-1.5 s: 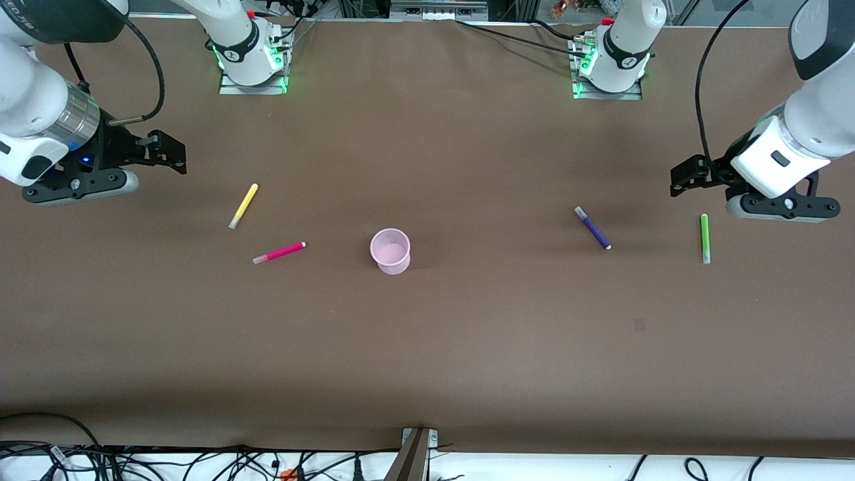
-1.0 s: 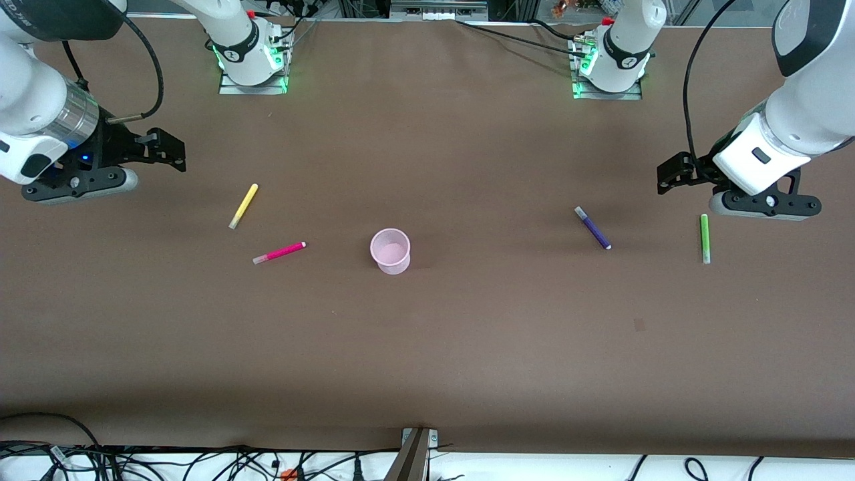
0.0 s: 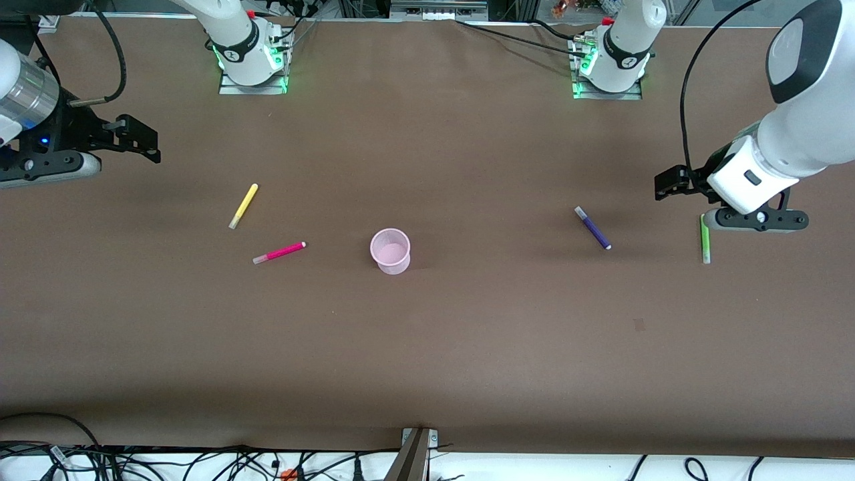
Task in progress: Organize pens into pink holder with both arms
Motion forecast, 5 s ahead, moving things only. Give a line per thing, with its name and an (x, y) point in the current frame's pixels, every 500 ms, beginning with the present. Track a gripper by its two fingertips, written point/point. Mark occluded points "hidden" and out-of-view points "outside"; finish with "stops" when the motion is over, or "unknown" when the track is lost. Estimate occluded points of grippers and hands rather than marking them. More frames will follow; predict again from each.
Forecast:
pink pen: (279, 253) (279, 253) (279, 253) (279, 253) (279, 253) (279, 253) (279, 253) (279, 253) (279, 253) (280, 258) (299, 242)
robot's left gripper: (658, 195)/(707, 197) (651, 202)/(698, 204) (659, 204)/(707, 205) (658, 207)/(706, 209) (660, 211)/(708, 213) (659, 212)/(708, 214) (654, 217)/(702, 219) stops
robot's right gripper: (103, 166)/(157, 159) (100, 164)/(154, 157) (103, 164)/(155, 161) (179, 189)/(217, 205) (260, 216)/(284, 243) (285, 220)/(303, 246) (290, 229)/(304, 253) (294, 235)/(305, 252) (296, 240)/(304, 252) (300, 240)/(303, 246) (323, 217)/(326, 223)

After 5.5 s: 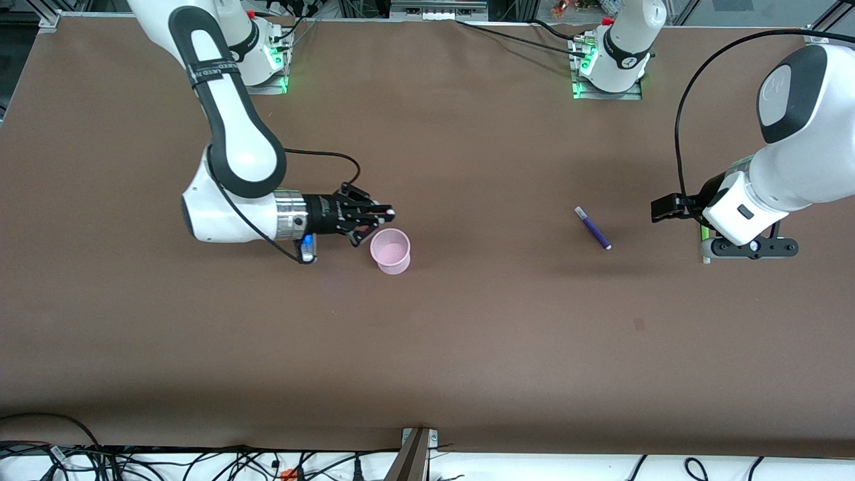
pink pen: (374, 223) (401, 243) (411, 248) (414, 244) (409, 242) (401, 244) (398, 247) stops
purple pen: (593, 228) (593, 228) (593, 228) (593, 228) (593, 228) (593, 230) (591, 233) (586, 235) (554, 233) (479, 229) (442, 247)
robot's left gripper: (654, 217)/(701, 218) (655, 213)/(699, 215) (628, 220)/(667, 210) (609, 231)/(637, 209) (595, 234)/(615, 209) (585, 237)/(600, 218) (588, 234)/(593, 227) (588, 242)/(592, 237) (548, 237)/(551, 230) (469, 235)/(472, 228) (434, 255)/(437, 249)
robot's right gripper: (389, 210)/(391, 216) (426, 235)/(427, 242) (427, 237)/(429, 243) (432, 231)/(434, 238) (427, 227)/(428, 233) (408, 229)/(413, 244) (350, 233)/(369, 262) (261, 220)/(295, 237) (159, 160)/(205, 168) (95, 142)/(144, 143) (107, 151)/(156, 151)

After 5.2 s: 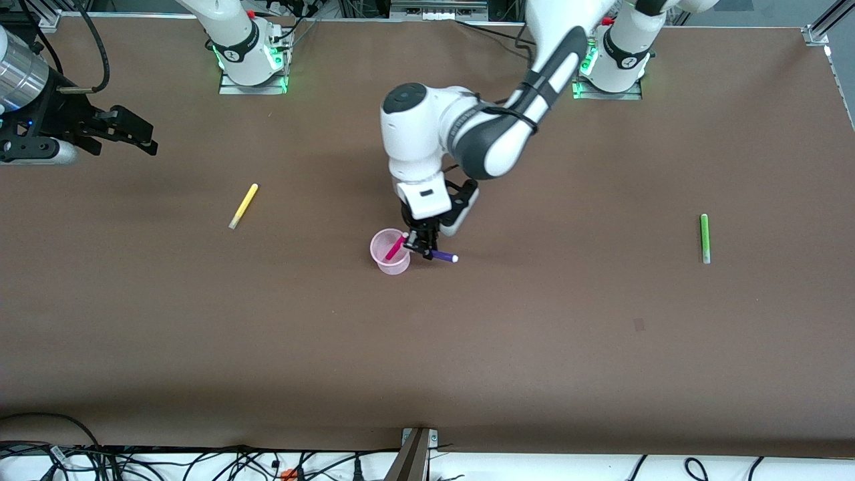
purple pen: (430, 253) (413, 249) (401, 250) (398, 250) (397, 250) (388, 256) stops
robot's left gripper: (426, 257)/(429, 251) (412, 255)/(417, 250) (401, 257)/(407, 252) (397, 255)/(402, 251) (394, 254)/(401, 249) (384, 259)/(406, 243) (412, 269)/(442, 241) (526, 233)/(567, 208) (640, 210)/(691, 202) (689, 210)/(738, 207) (699, 198)/(749, 197)
robot's right gripper: (103, 151)/(153, 151) (103, 150)/(154, 150) (105, 151)/(156, 150) (103, 151)/(155, 151) (99, 153)/(151, 153) (86, 160)/(140, 161) (96, 171)/(150, 172) (106, 170)/(159, 173) (108, 169)/(161, 173) (113, 170)/(167, 172) (114, 170)/(169, 172)

